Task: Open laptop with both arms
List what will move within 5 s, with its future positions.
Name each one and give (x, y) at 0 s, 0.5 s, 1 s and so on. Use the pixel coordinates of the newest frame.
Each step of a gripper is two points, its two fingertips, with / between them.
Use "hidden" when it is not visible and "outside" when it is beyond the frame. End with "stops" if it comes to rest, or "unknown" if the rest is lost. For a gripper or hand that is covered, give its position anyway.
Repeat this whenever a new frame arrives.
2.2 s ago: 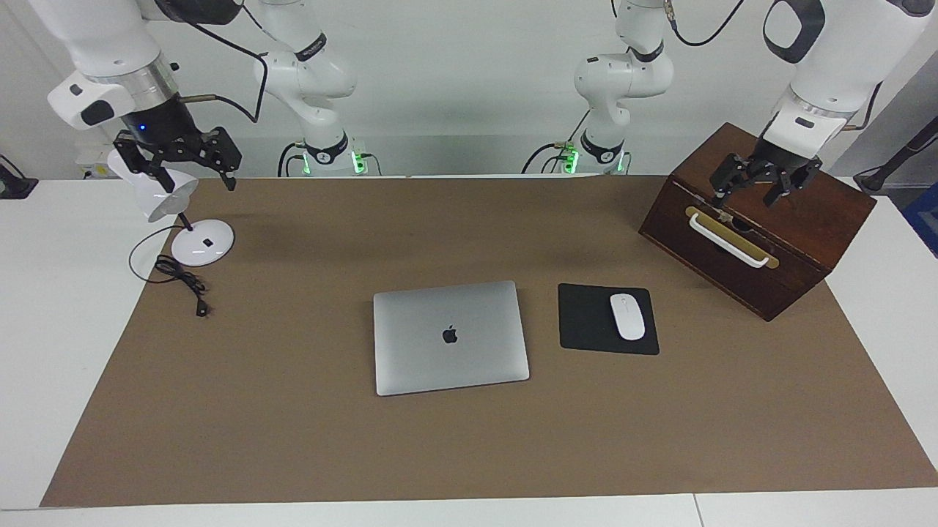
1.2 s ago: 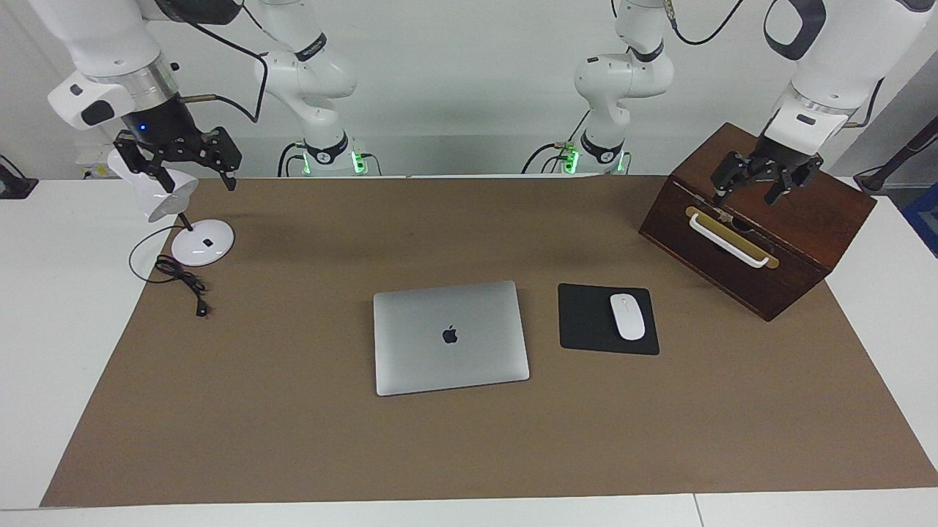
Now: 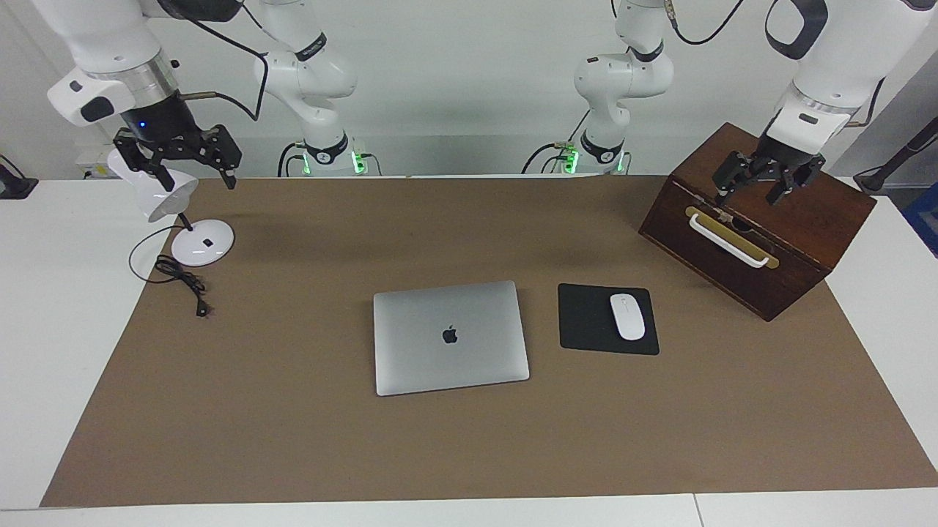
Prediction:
robot's left gripper: (723, 202)/(770, 200) (731, 207)/(752, 206) (717, 222)/(718, 222) (649, 236)/(649, 236) (594, 251)/(594, 251) (553, 265)/(553, 266) (531, 275)/(531, 275) (522, 280)/(522, 280) (511, 284)/(511, 284) (508, 289)/(509, 289) (507, 294)/(507, 294)
robot's right gripper: (172, 187)/(229, 185) (174, 188)/(231, 187) (244, 205)/(294, 210) (342, 231)/(381, 243) (416, 273)/(445, 285) (465, 274)/(483, 285) (463, 268)/(478, 285) (452, 266)/(465, 287) (450, 264)/(462, 286) (454, 273)/(463, 287) (450, 273)/(456, 282)

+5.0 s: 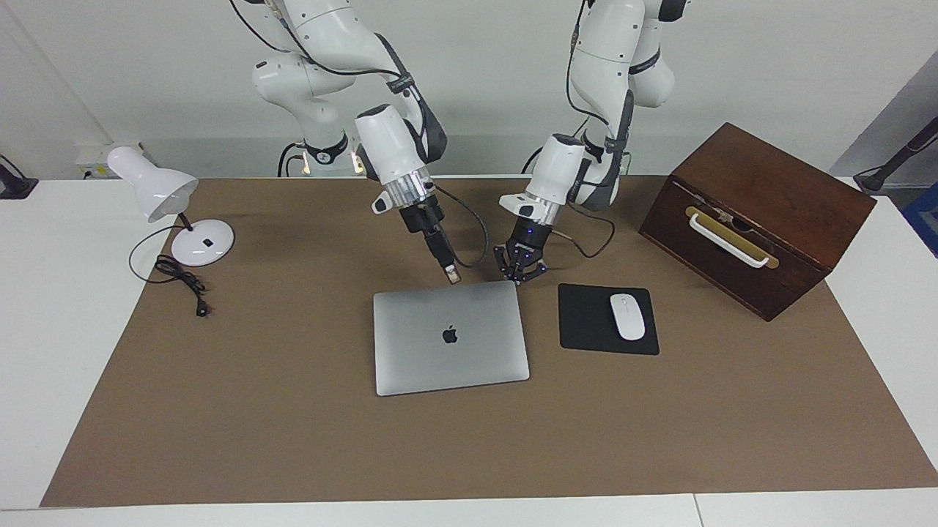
robot's right gripper: (450, 273)/(456, 282) (454, 268)/(462, 276) (452, 266)/(460, 275) (449, 275)/(456, 284) (445, 283)/(452, 292) (447, 288)/(454, 297) (450, 292)/(457, 301) (451, 298)/(459, 310) (453, 301)/(462, 317) (459, 310)/(469, 328) (467, 320)/(478, 340)

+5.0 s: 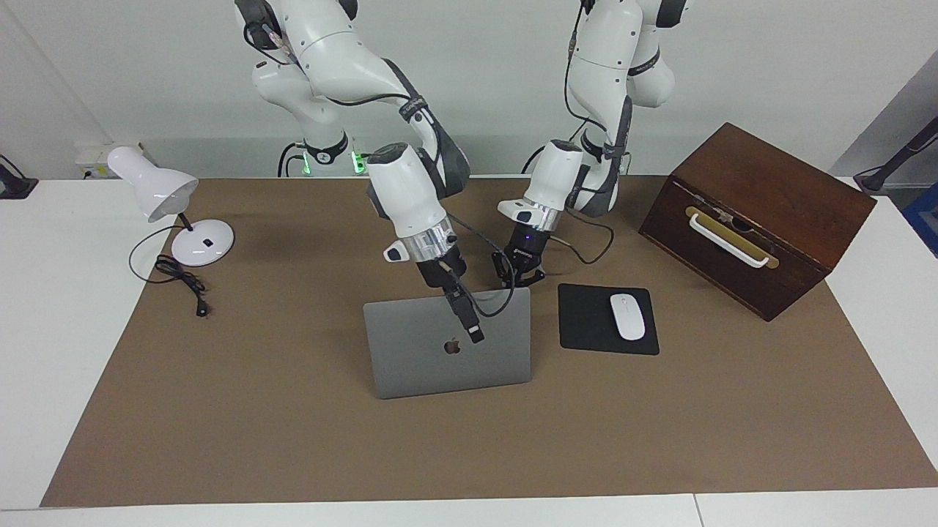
robot's left gripper: (505, 300)/(506, 300) (506, 301)/(506, 301) (506, 301)/(506, 301) (506, 301)/(506, 301) (506, 301)/(507, 301) (506, 301)/(507, 301) (508, 304)/(508, 304) (508, 305)/(509, 306) (520, 299)/(521, 299) (551, 289)/(552, 289) (601, 289)/(601, 289)
robot's right gripper: (467, 319)/(478, 339) (465, 325)/(477, 351) (461, 335)/(473, 364) (462, 350)/(473, 380) (458, 361)/(469, 392) (457, 357)/(469, 388) (421, 297)/(440, 328) (314, 254)/(361, 268) (188, 222)/(254, 222) (125, 184)/(193, 182) (144, 188)/(206, 186)

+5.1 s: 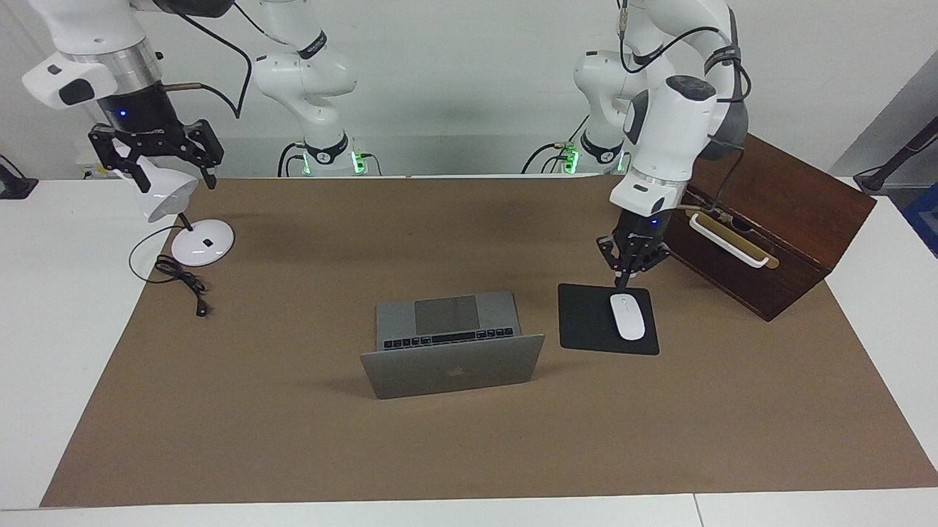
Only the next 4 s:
robot's left gripper: (618, 286)/(619, 286) (681, 262)/(682, 262) (709, 236)/(730, 235) (719, 202)/(768, 199) (721, 193)/(768, 189) stops
robot's right gripper: (147, 188)/(209, 185) (160, 187)/(217, 186) (162, 185)/(219, 185) (168, 186)/(225, 186) (175, 187)/(233, 187) (178, 188)/(236, 188) (180, 192)/(237, 192) (176, 192)/(232, 193) (173, 193)/(230, 193)

